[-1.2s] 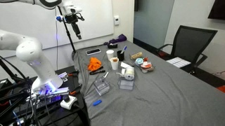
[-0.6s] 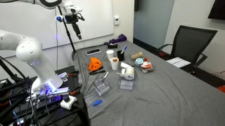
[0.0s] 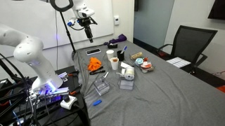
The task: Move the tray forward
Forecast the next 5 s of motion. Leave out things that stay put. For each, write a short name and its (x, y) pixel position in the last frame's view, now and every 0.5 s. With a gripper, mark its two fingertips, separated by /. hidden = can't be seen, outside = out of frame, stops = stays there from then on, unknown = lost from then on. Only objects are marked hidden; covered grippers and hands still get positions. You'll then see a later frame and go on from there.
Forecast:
gripper: (92, 42)/(91, 37) (101, 45)/(103, 40) (105, 45)/(108, 40) (105, 45)/(108, 40) (110, 52)/(113, 46) (117, 62)/(119, 54) (121, 72)/(123, 64) (123, 77)/(125, 69) (124, 77)/(125, 69) (125, 86)/(126, 78) (125, 91)/(126, 83)

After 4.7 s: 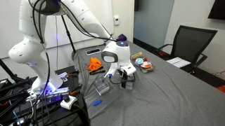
clear plastic tray with string spools: (127, 77) (127, 77) (127, 77) (126, 82) (125, 89) (124, 94) (123, 97) (122, 100) stops
gripper: (125, 88)/(126, 80) (126, 91)/(126, 85) (127, 90)/(128, 89) (128, 96)/(128, 95) (126, 105)/(126, 105) (126, 109)/(126, 109) (125, 117)/(125, 116) (125, 121)/(124, 120) (125, 123)/(124, 120) outside/(124, 116) (127, 120)/(124, 106)

